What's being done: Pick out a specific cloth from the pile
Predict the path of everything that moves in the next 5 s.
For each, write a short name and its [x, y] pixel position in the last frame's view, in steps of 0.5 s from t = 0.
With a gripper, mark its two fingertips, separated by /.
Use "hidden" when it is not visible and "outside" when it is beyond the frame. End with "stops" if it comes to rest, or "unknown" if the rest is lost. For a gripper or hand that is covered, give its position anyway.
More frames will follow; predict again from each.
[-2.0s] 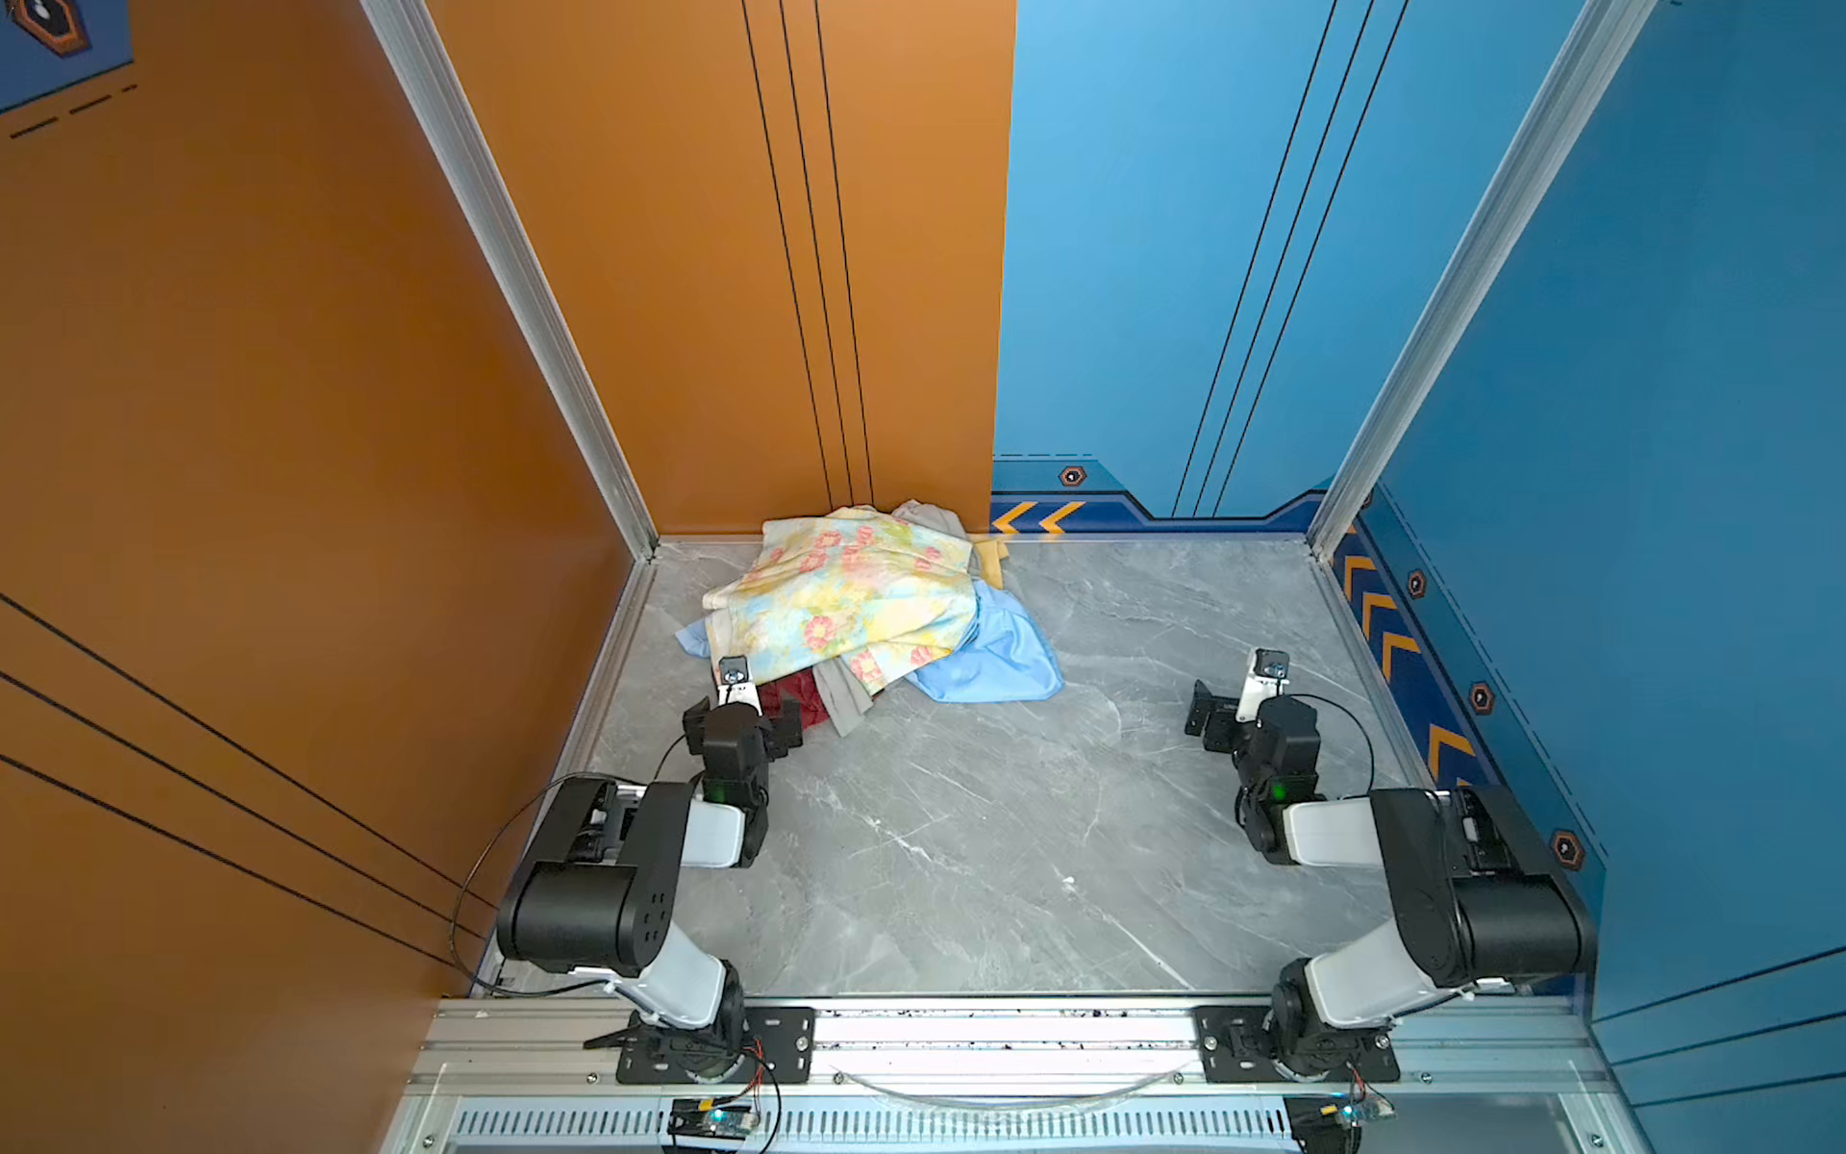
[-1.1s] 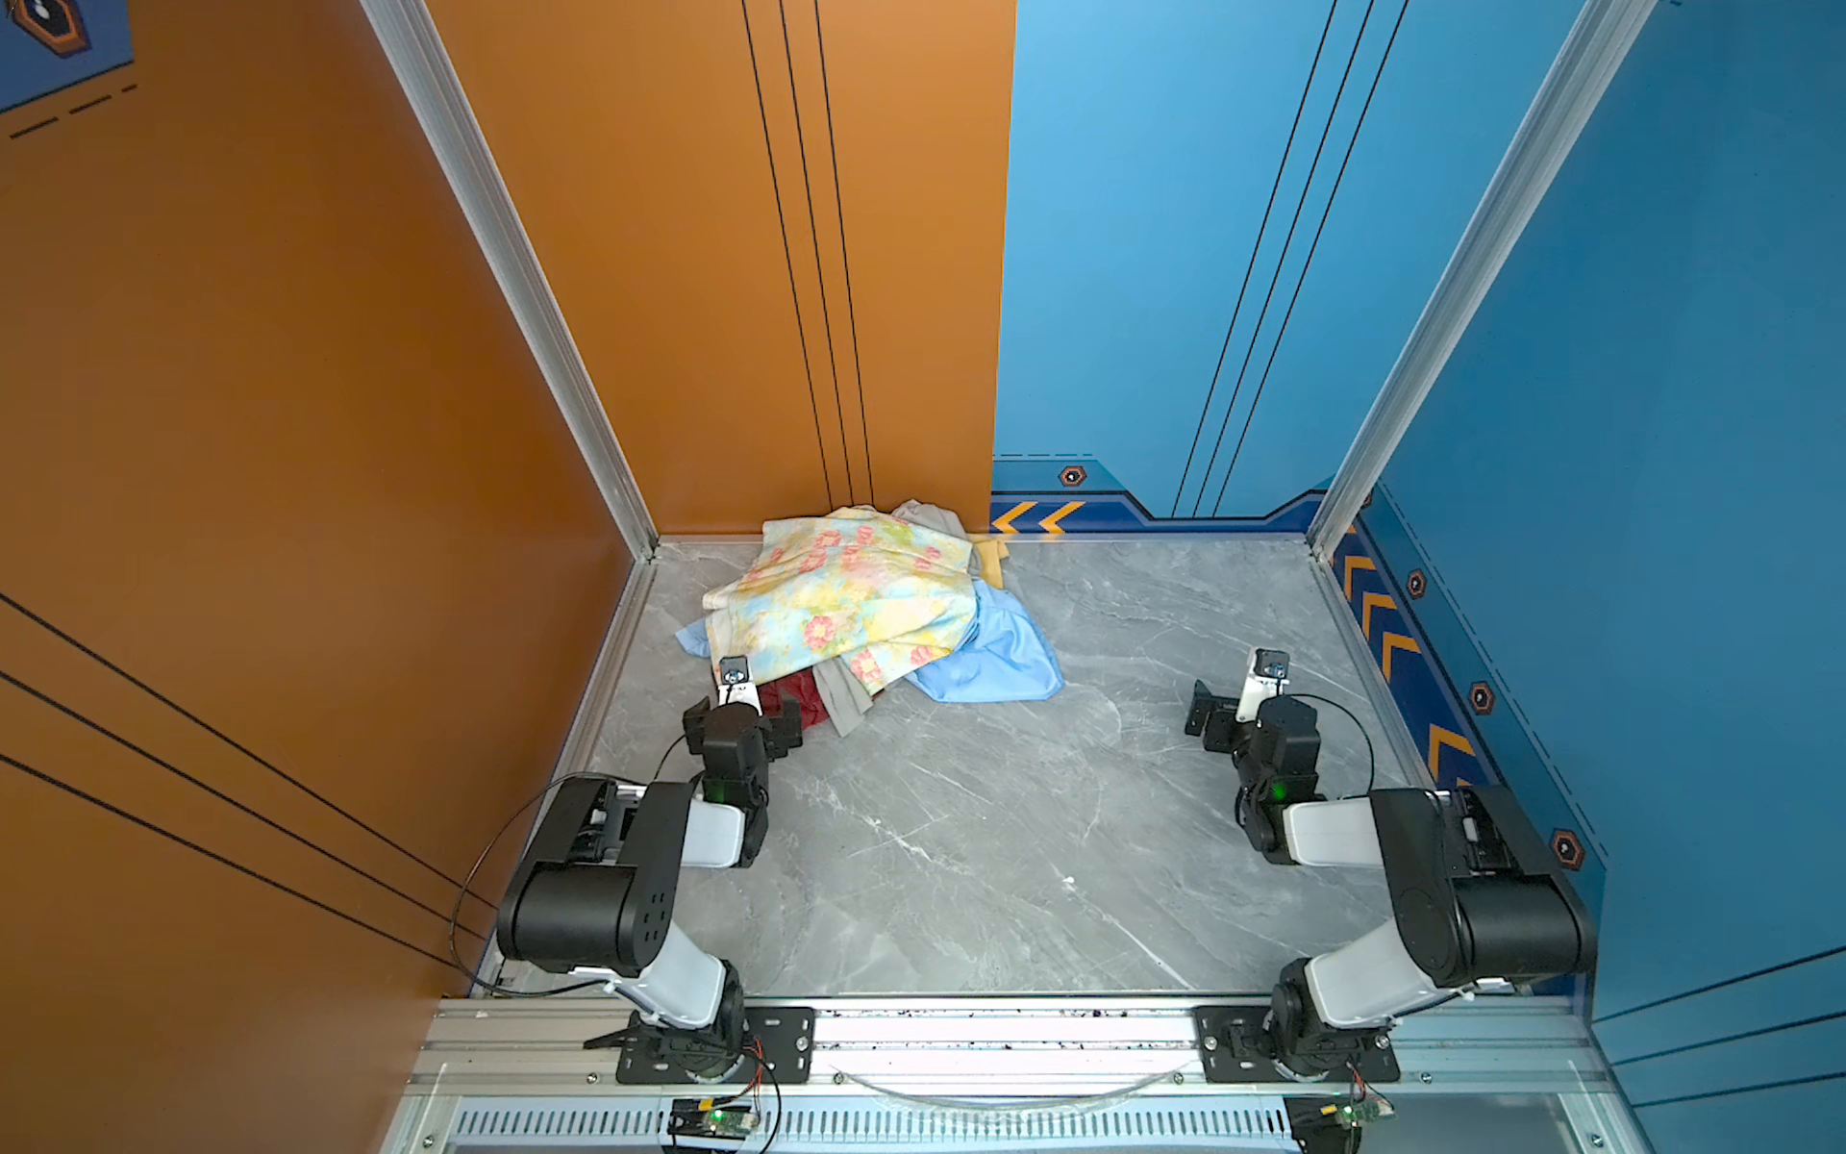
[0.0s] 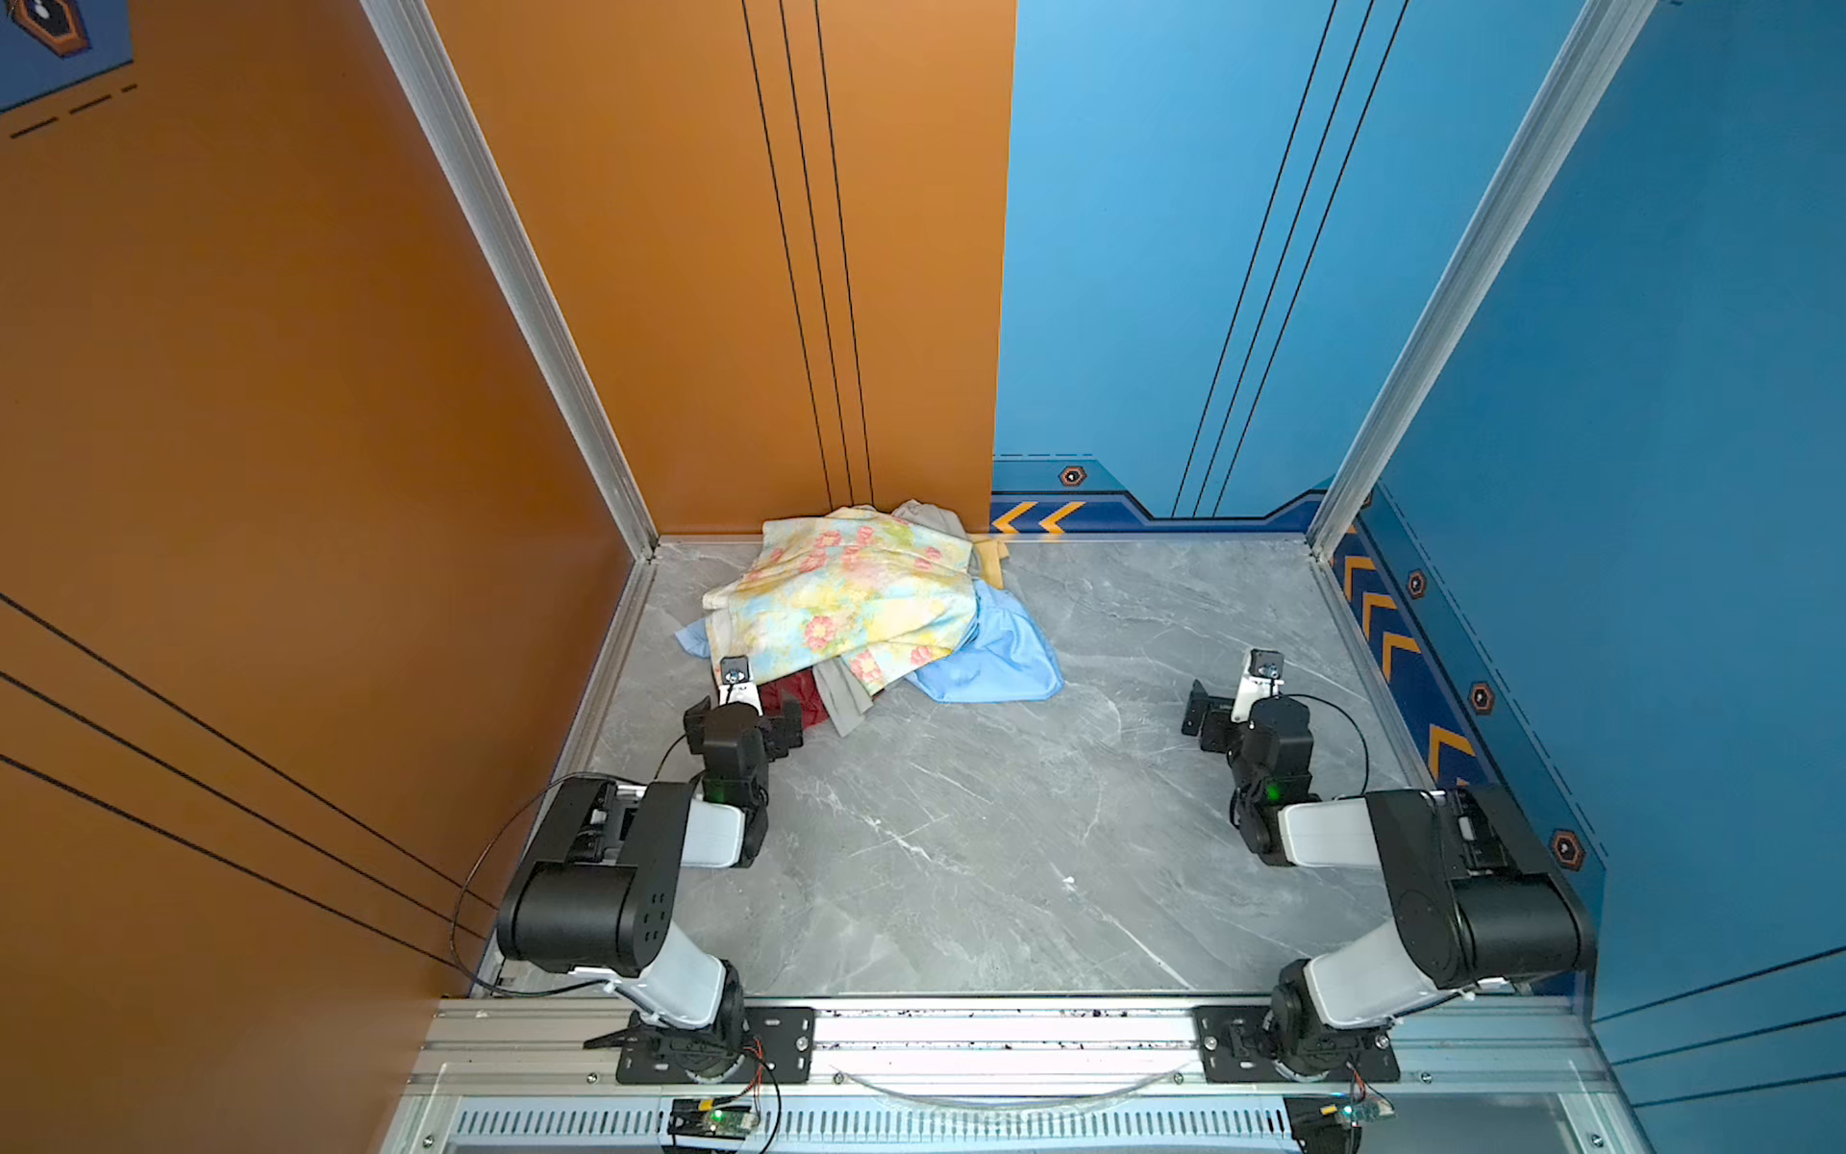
left gripper: [695, 704]/[790, 701] [704, 694]/[802, 696] [704, 633]/[807, 630] [703, 647]/[793, 652] [734, 698]/[790, 727] [745, 702]/[786, 729] [748, 705]/[782, 727] [751, 710]/[781, 727] [765, 715]/[779, 724] [763, 693]/[774, 702] [757, 653]/[769, 661]
right gripper: [1194, 684]/[1281, 695] [1195, 688]/[1282, 700] [1199, 670]/[1293, 682] [1173, 635]/[1253, 653] [1032, 684]/[1093, 675] [950, 733]/[1008, 718] [932, 780]/[981, 754] [932, 785]/[981, 759] [934, 782]/[983, 756] [943, 766]/[992, 745] [952, 747]/[1004, 729]

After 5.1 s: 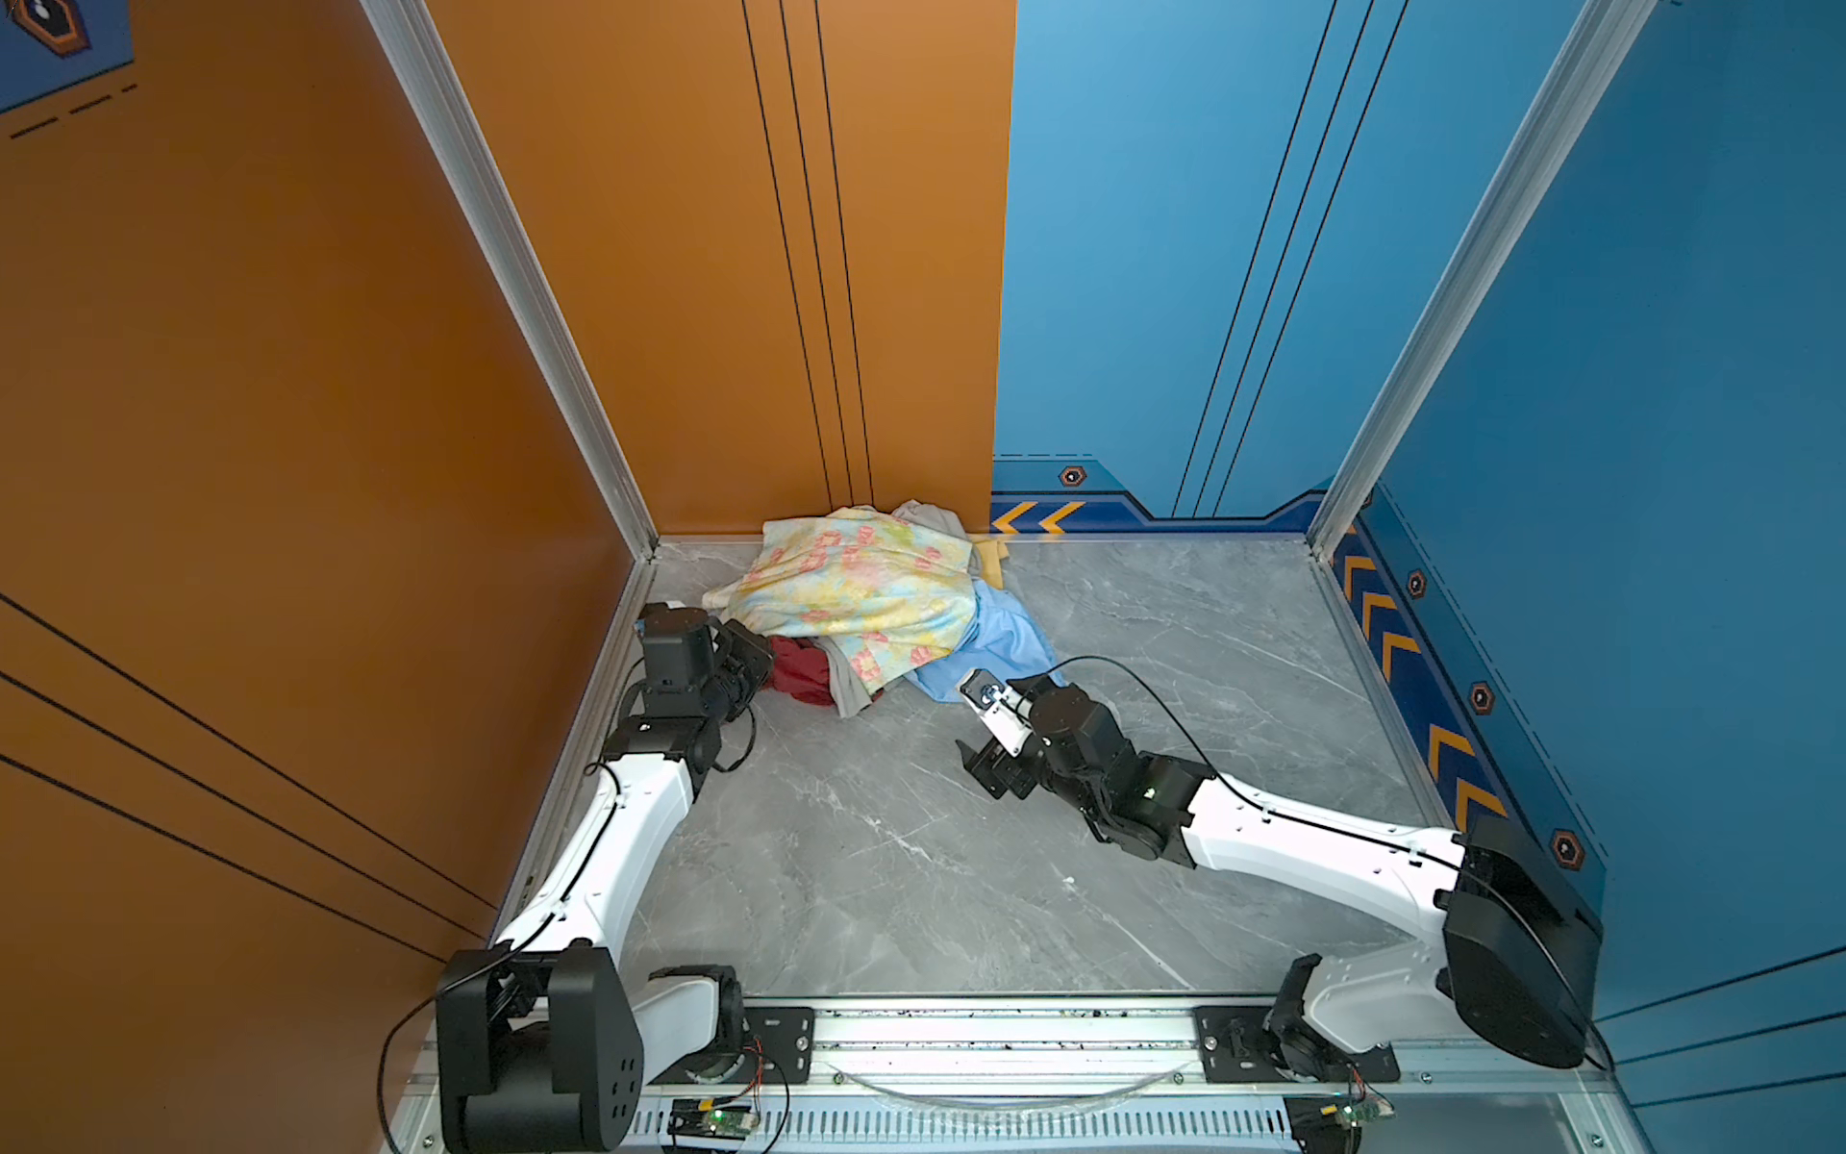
dark red cloth: [790, 661] [771, 656] [767, 673] [822, 675] [878, 689] [962, 694] [1073, 664] [1242, 576] [1271, 480] [1284, 509] [1287, 539]
left gripper: [756, 640]/[767, 649] [753, 570]/[765, 581] [785, 522]/[796, 533] [871, 519]/[880, 531] [868, 540]/[874, 555] [894, 576]/[893, 604] [972, 631]/[960, 686] [992, 662]/[972, 720] [988, 669]/[969, 726] [982, 664]/[964, 722] [975, 658]/[959, 715]
right gripper: [955, 741]/[1007, 724] [955, 727]/[1008, 710] [936, 690]/[988, 676] [865, 629]/[909, 615] [927, 602]/[948, 596] [1017, 582]/[1029, 576] [1149, 550]/[1161, 544] [1294, 435]/[1305, 427] [1342, 323]/[1353, 314] [1345, 344]/[1356, 335] [1337, 388]/[1349, 379]

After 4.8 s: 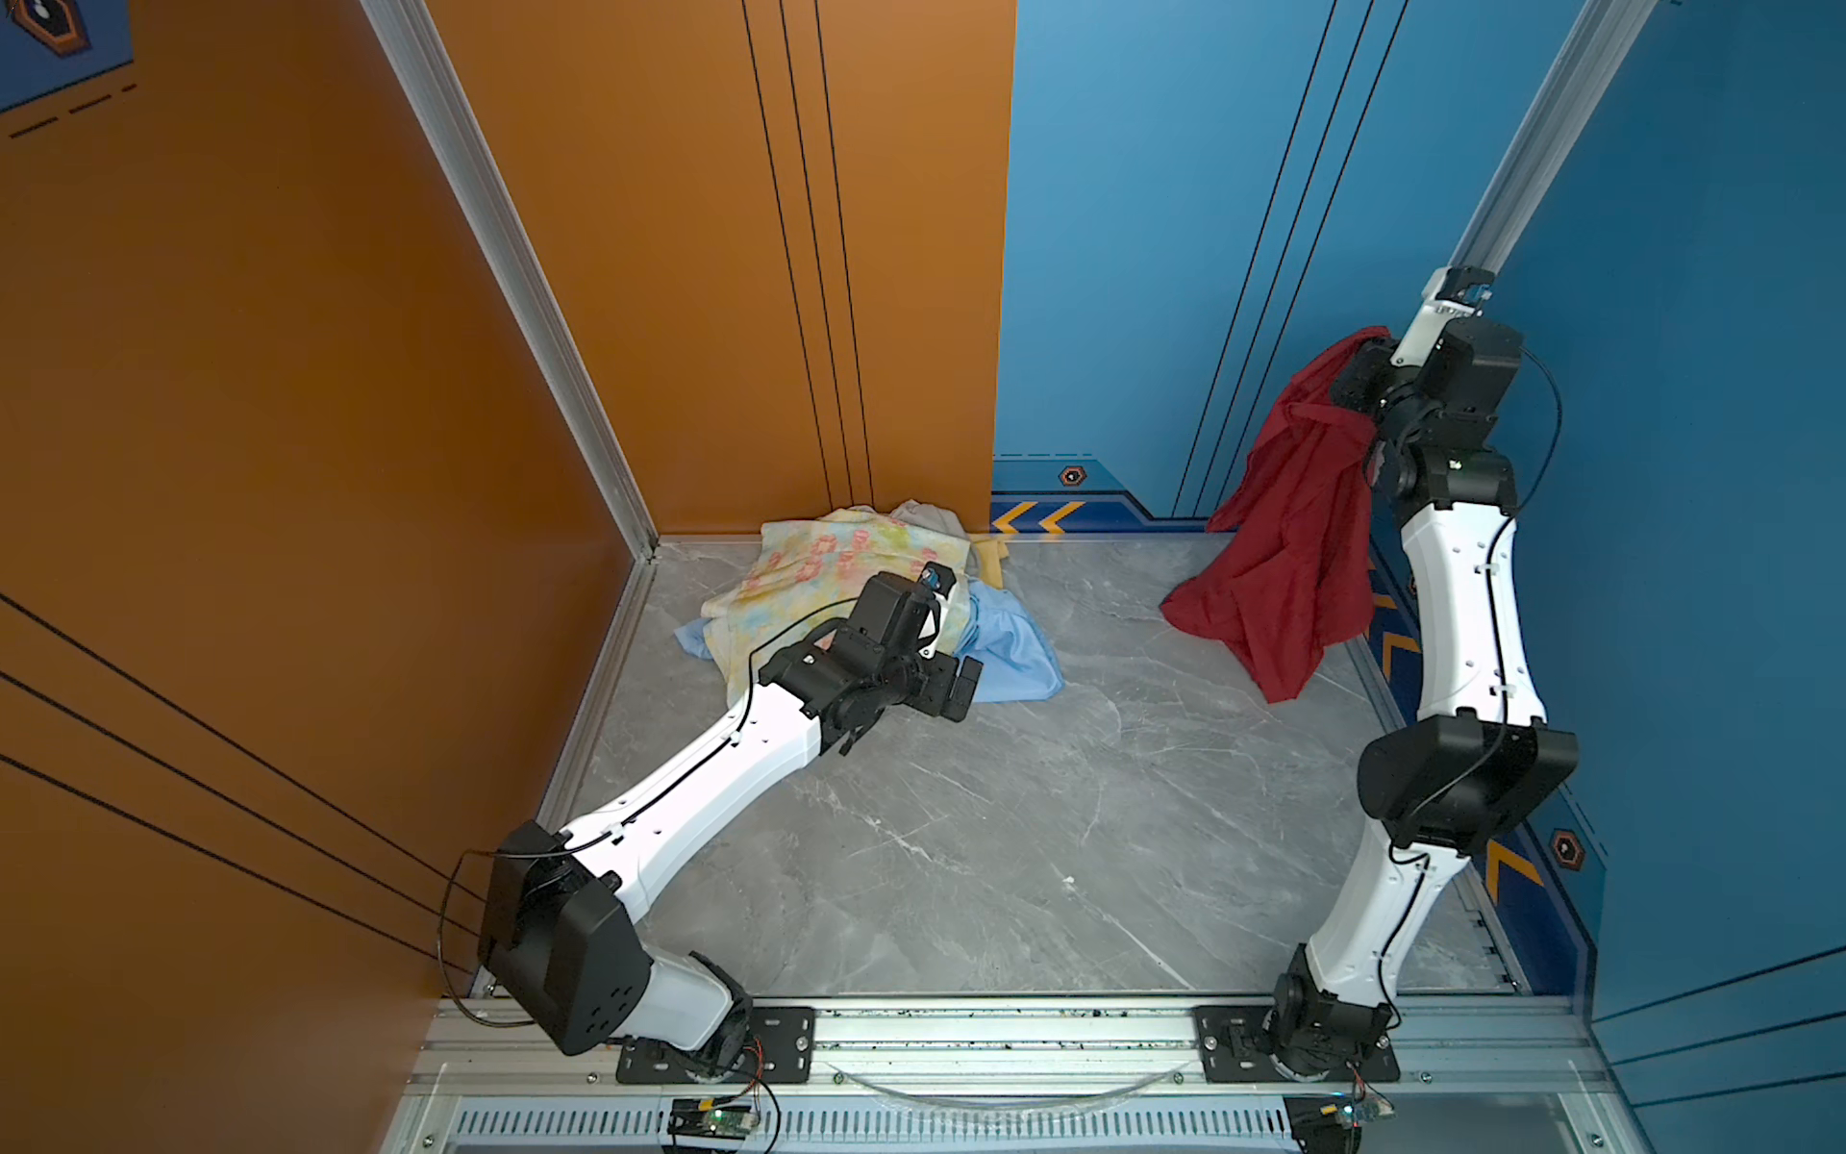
dark red cloth: [1292, 528] [1278, 560] [1258, 617] [1263, 612] [1255, 626] [1223, 626] stops
left gripper: [978, 661]/[960, 718] [969, 652]/[955, 710] [963, 646]/[952, 707] [955, 643]/[943, 704] [946, 638]/[937, 698] [940, 635]/[932, 695] [914, 623]/[909, 684] [885, 616]/[883, 677] [837, 623]/[855, 671] [760, 650]/[822, 669] [697, 677]/[795, 672]
right gripper: [1347, 358]/[1358, 349] [1318, 447]/[1330, 439] [1295, 577]/[1307, 568] [1295, 537]/[1307, 531] [1249, 591]/[1258, 583] [1206, 589]/[1220, 577] [1191, 568]/[1237, 597] [1225, 549]/[1284, 568] [1243, 564]/[1313, 578] [1237, 632]/[1316, 645] [1229, 687]/[1316, 699]

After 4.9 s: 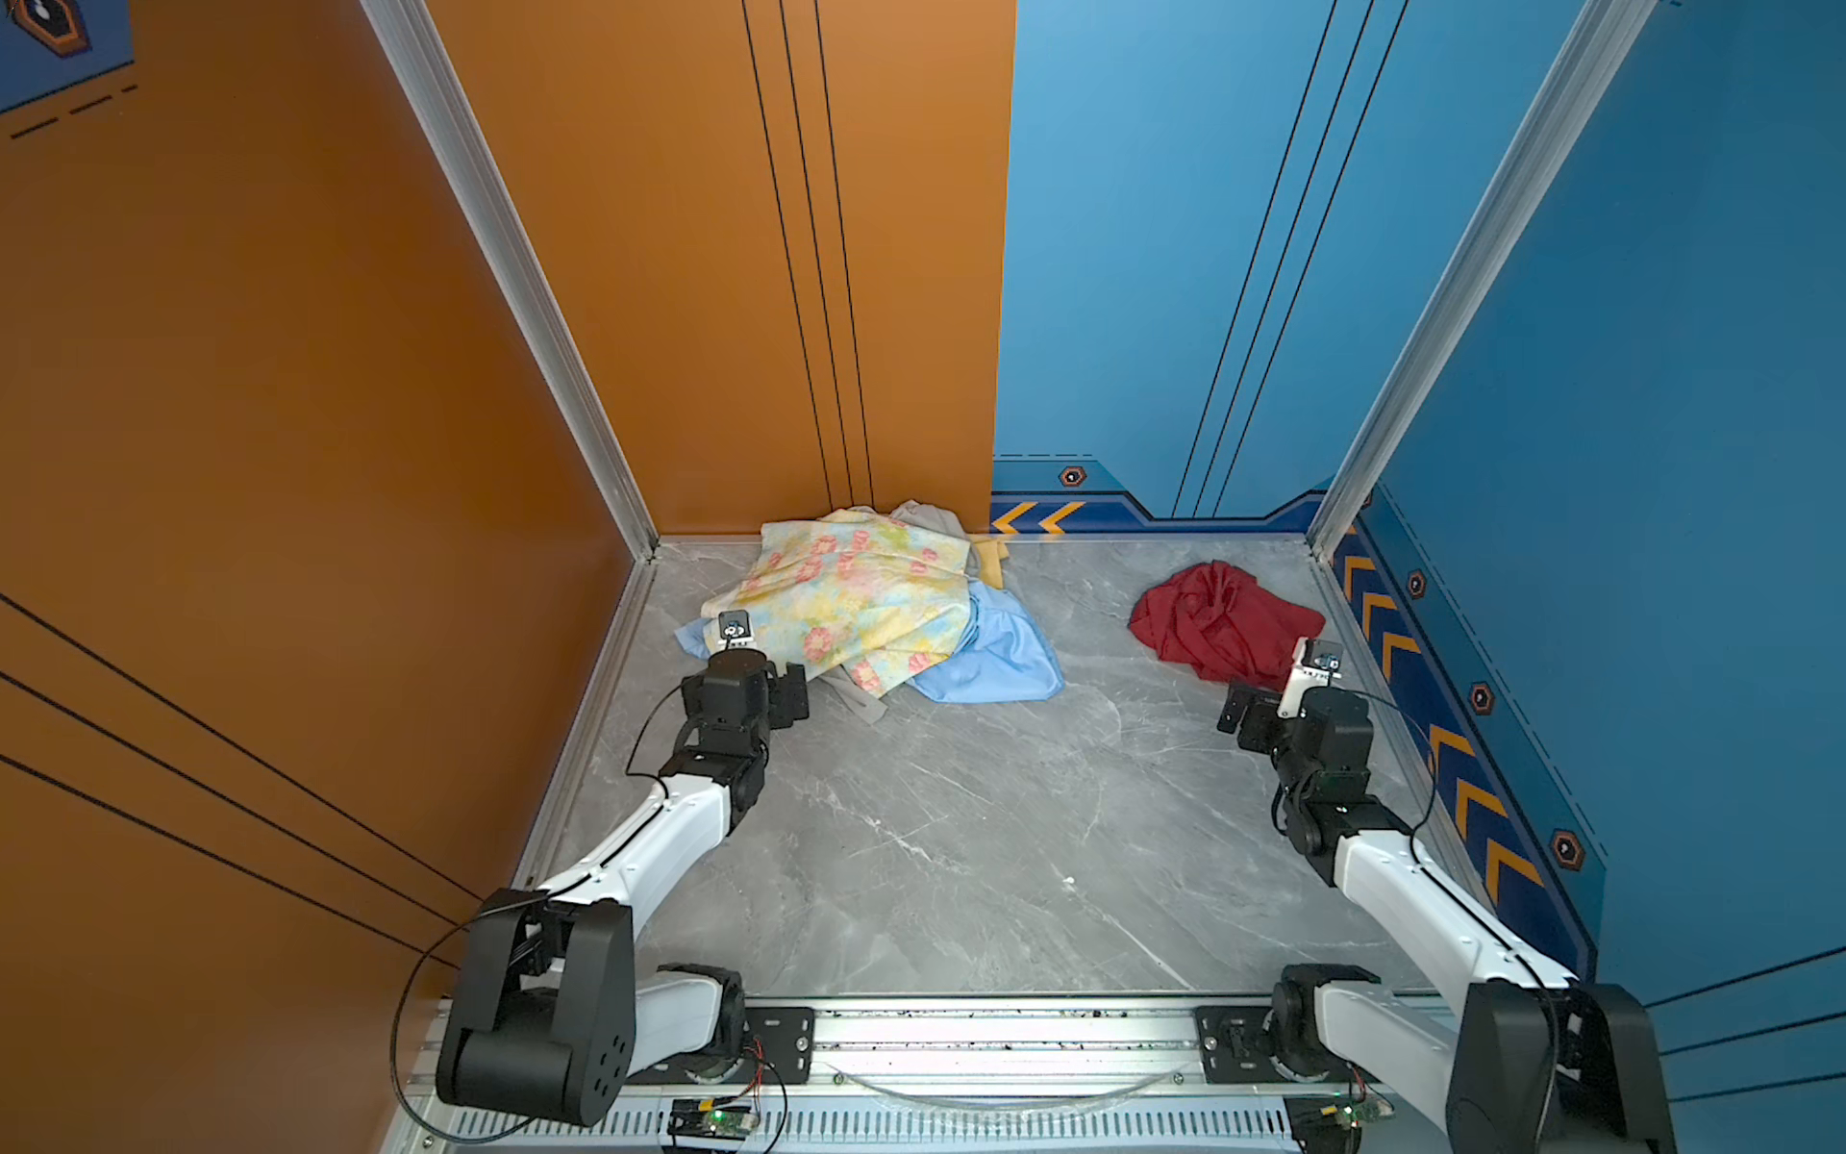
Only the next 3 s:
right gripper: [1232, 687]/[1318, 698] [1218, 689]/[1306, 700] [1211, 687]/[1301, 699] [1195, 692]/[1284, 704] stops

